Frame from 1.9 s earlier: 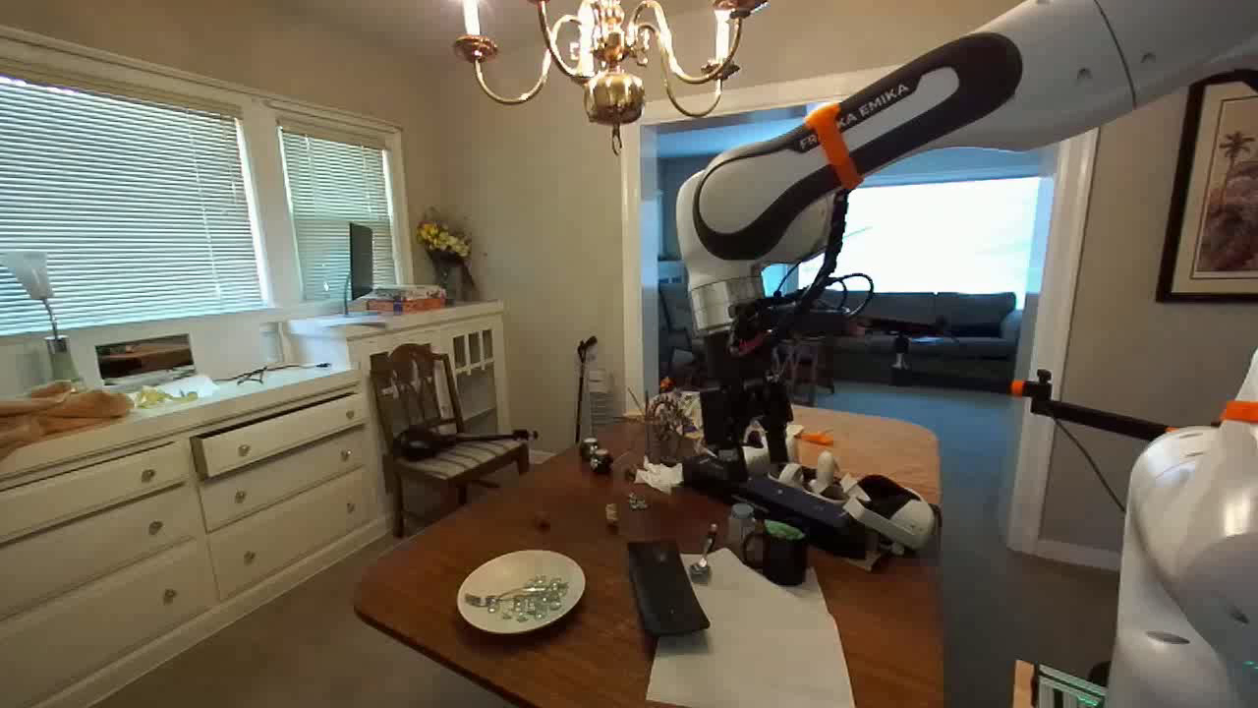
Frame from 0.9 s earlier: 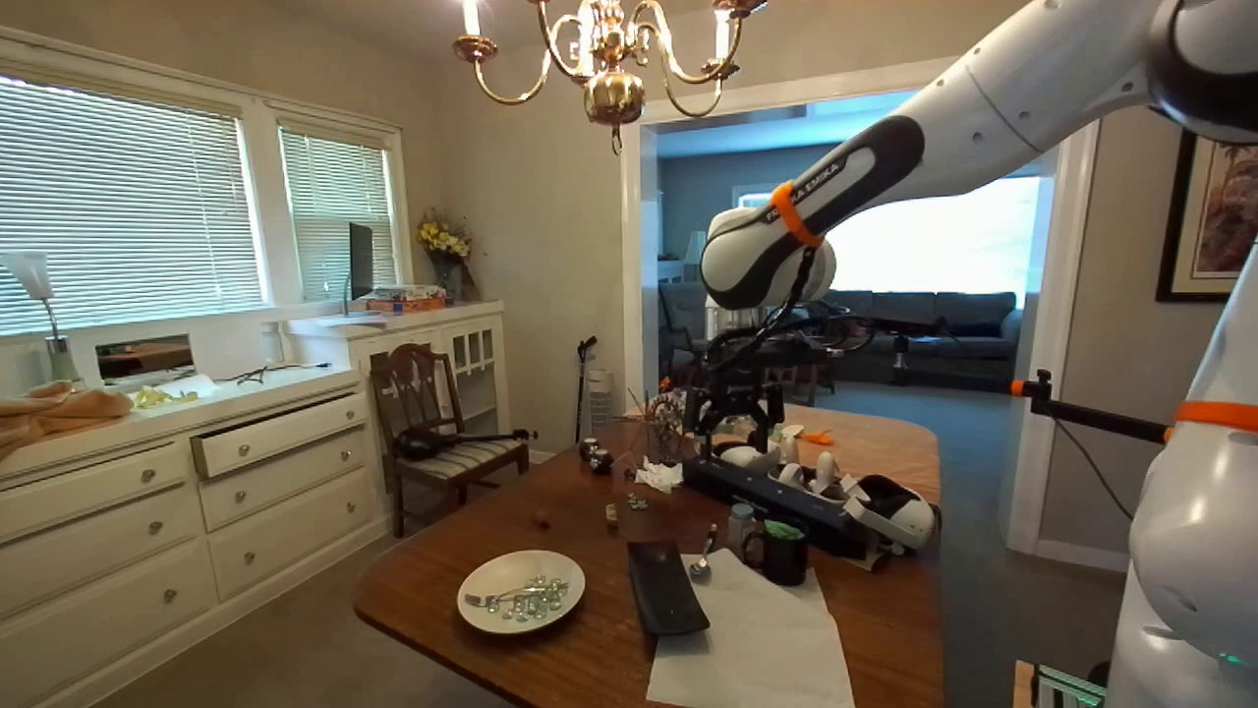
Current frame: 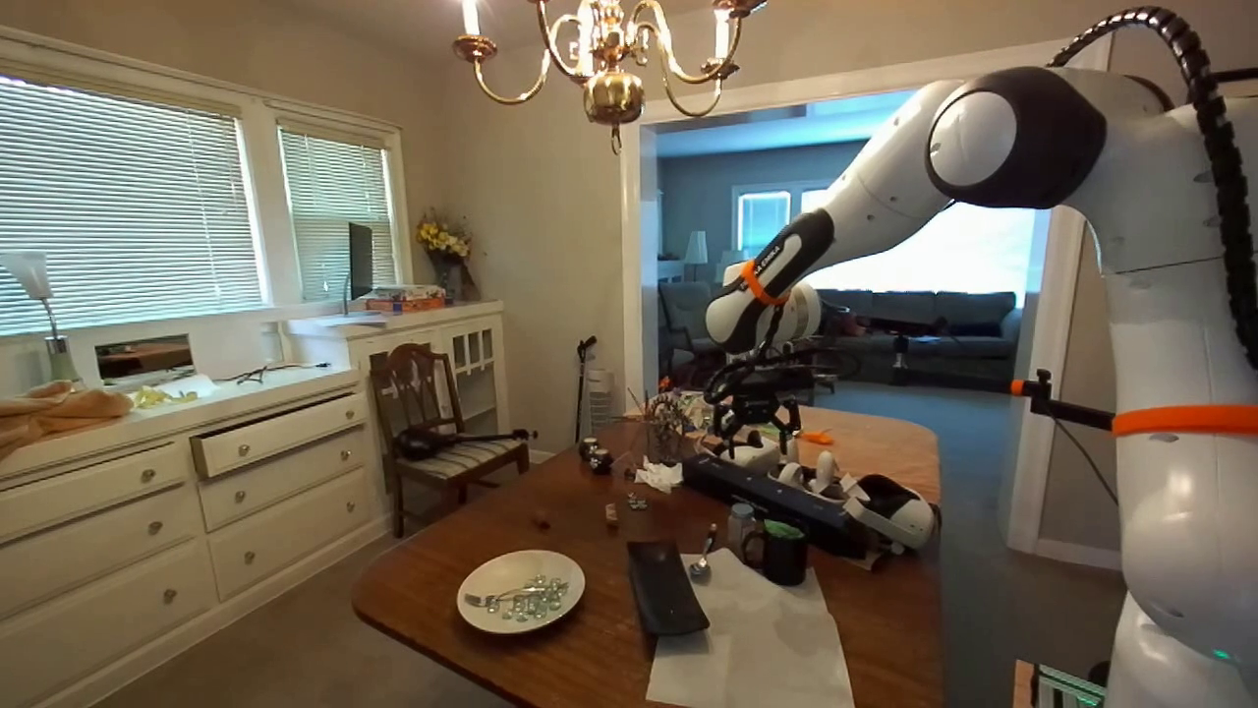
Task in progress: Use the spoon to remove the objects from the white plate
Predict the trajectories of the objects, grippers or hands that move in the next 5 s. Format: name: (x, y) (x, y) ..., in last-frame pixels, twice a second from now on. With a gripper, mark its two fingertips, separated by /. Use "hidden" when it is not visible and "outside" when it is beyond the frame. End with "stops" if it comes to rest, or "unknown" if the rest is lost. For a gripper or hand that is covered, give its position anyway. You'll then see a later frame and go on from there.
gripper: (783, 453)/(736, 457) (797, 457)/(752, 458) (762, 488)/(719, 485) (783, 488)/(742, 486) (773, 492)/(732, 489) (784, 502)/(743, 499) (780, 504)/(739, 501) (746, 530)/(704, 525) (729, 542)/(688, 537) (729, 533)/(689, 531) (747, 532)/(710, 531)

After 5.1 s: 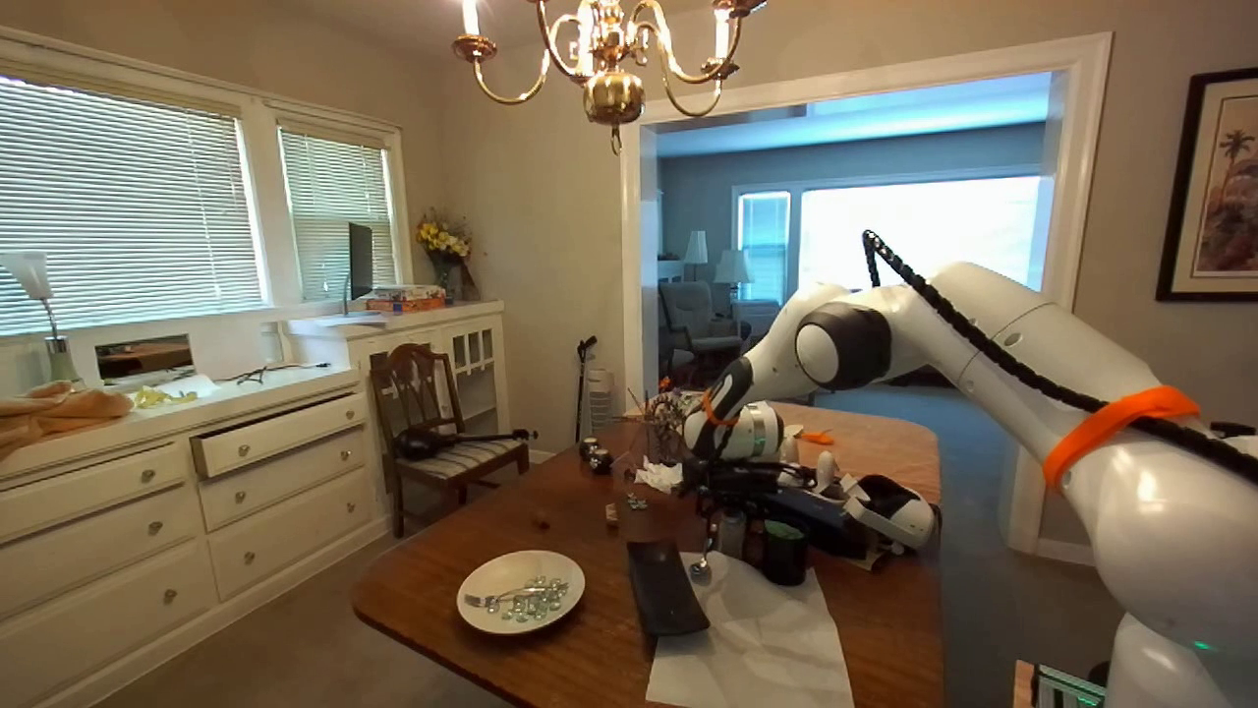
metal spoon: (704, 555) (704, 555) (704, 555) (704, 555) (704, 555) (708, 548) (712, 538) (710, 511) (684, 501) (612, 511) (571, 519)
gripper: (747, 534)/(711, 532) (747, 529)/(710, 528) (742, 532)/(704, 528) (732, 541)/(692, 537) (726, 543)/(698, 541) (714, 538)/(706, 537) (721, 530)/(713, 529) (722, 502)/(714, 501) (704, 492)/(697, 489) (643, 492)/(636, 488) (580, 515)/(573, 510)

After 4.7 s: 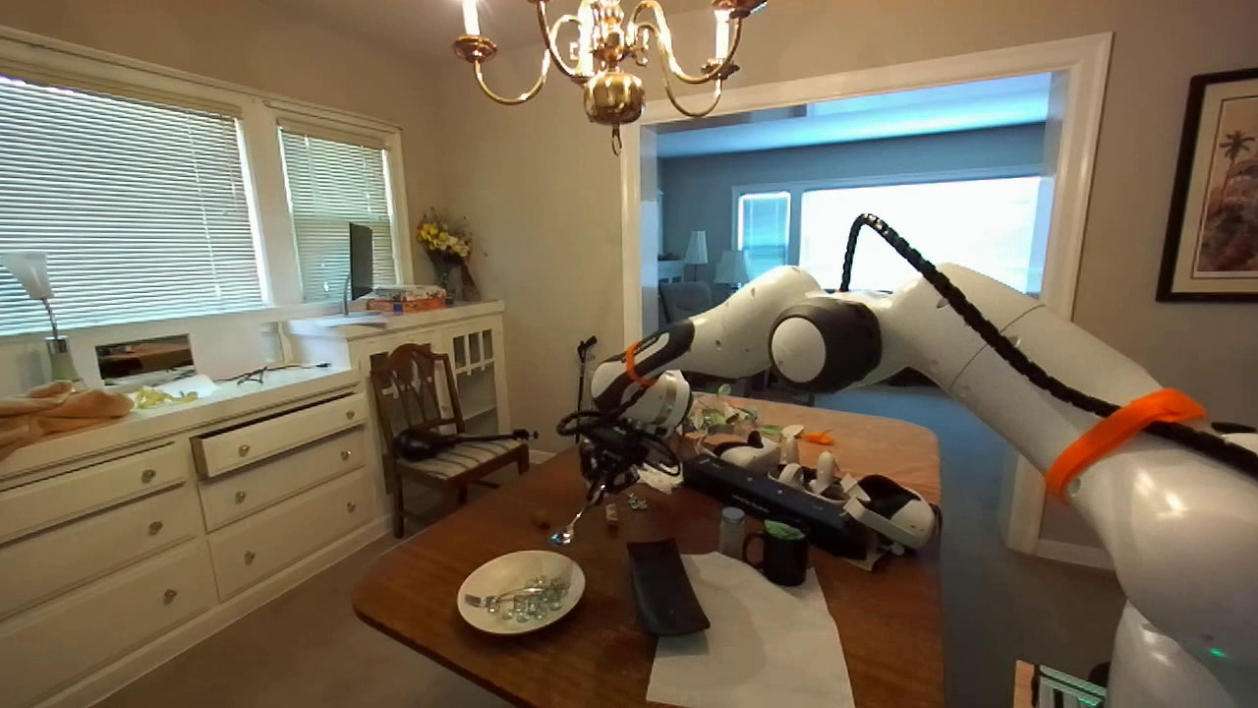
metal spoon: (576, 517) (568, 521) (559, 524) (550, 531) (541, 547) (534, 550) (529, 553) (530, 556) (532, 556) (534, 552) (545, 553)
gripper: (598, 504)/(591, 500) (587, 511)/(579, 507) (586, 511)/(578, 507) (573, 511)/(566, 506) (564, 524)/(556, 519) (547, 521)/(539, 517) (545, 525)/(537, 521) (544, 524)/(535, 521) (552, 518)/(544, 515) (550, 512)/(542, 508) (556, 522)/(548, 519)

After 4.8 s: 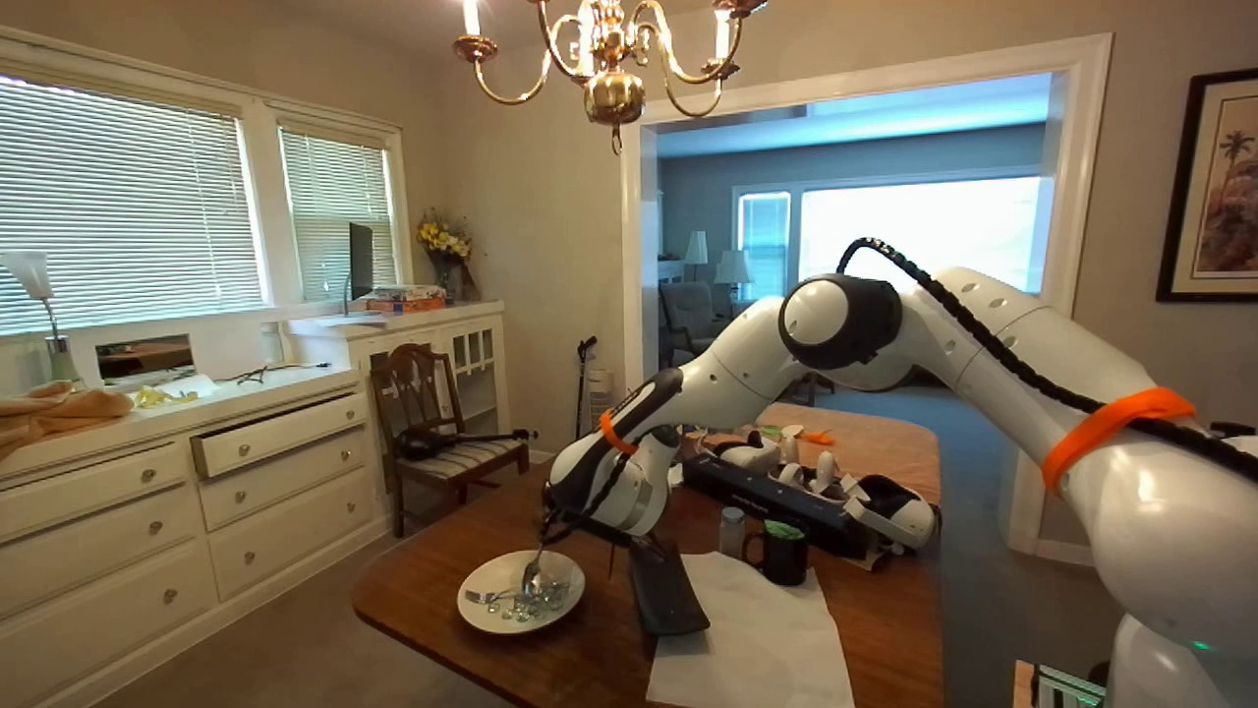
metal spoon: (539, 553) (555, 555) (572, 557) (582, 561) (592, 565) (600, 568) (578, 559) (557, 551) (544, 548) (553, 555) (559, 551)
white plate: (521, 592) (525, 592) (529, 592) (539, 595) (550, 599) (560, 602) stops
metal fork: (507, 596) (511, 596) (515, 596) (526, 599) (536, 601) (546, 604) stops
pile of glass beads: (531, 600) (534, 601) (537, 602) (547, 606) (557, 610) (566, 614) stops
gripper: (553, 518)/(545, 515) (568, 528)/(560, 525) (581, 528)/(573, 526) (584, 538)/(575, 536) (605, 546)/(596, 547) (608, 550)/(599, 552) (567, 531)/(558, 530) (543, 513)/(535, 511) (561, 511)/(552, 508) (558, 523)/(550, 522) (564, 520)/(556, 518)

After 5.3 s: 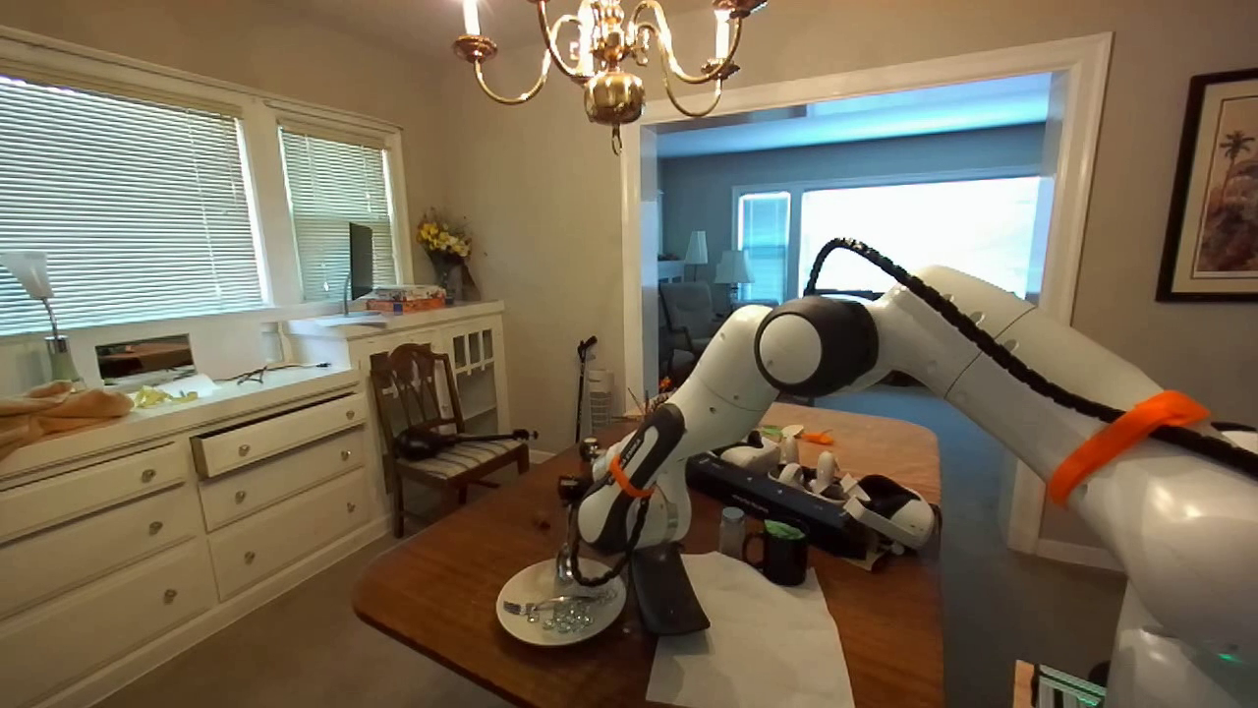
metal spoon: (566, 541) (570, 543) (568, 551) (599, 543) (623, 537) (608, 539) (582, 543) (552, 559) (540, 564) (543, 570) (570, 561)
gripper: (572, 504)/(564, 503) (573, 507)/(565, 506) (567, 514)/(559, 514) (583, 517)/(575, 517) (624, 502)/(616, 503) (624, 508)/(616, 509) (581, 504)/(572, 504) (551, 520)/(542, 520) (537, 524)/(528, 525) (529, 535)/(521, 537) (556, 534)/(549, 537)

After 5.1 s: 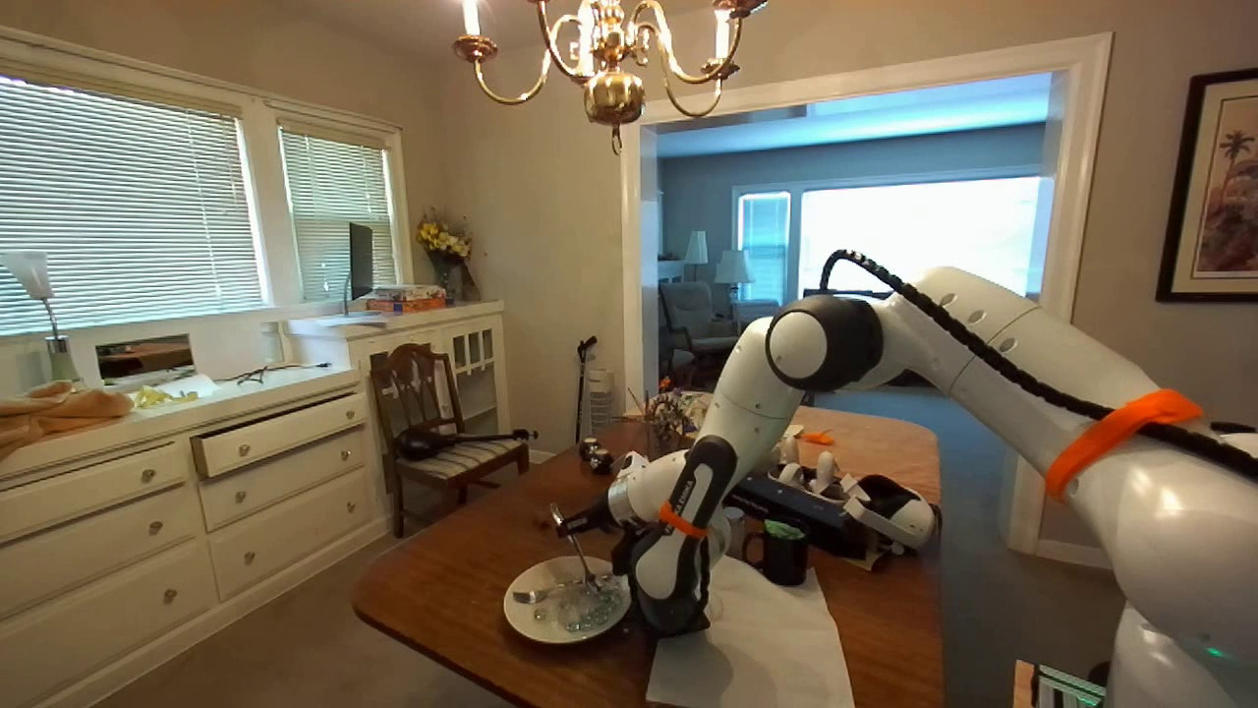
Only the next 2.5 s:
metal spoon: (580, 557) (619, 555) (623, 551) (625, 531) (628, 517) (632, 504)
gripper: (565, 531)/(558, 533) (596, 524)/(589, 527) (610, 528)/(603, 531) (609, 495)/(601, 496) (628, 468)/(620, 469) (641, 457)/(633, 456)

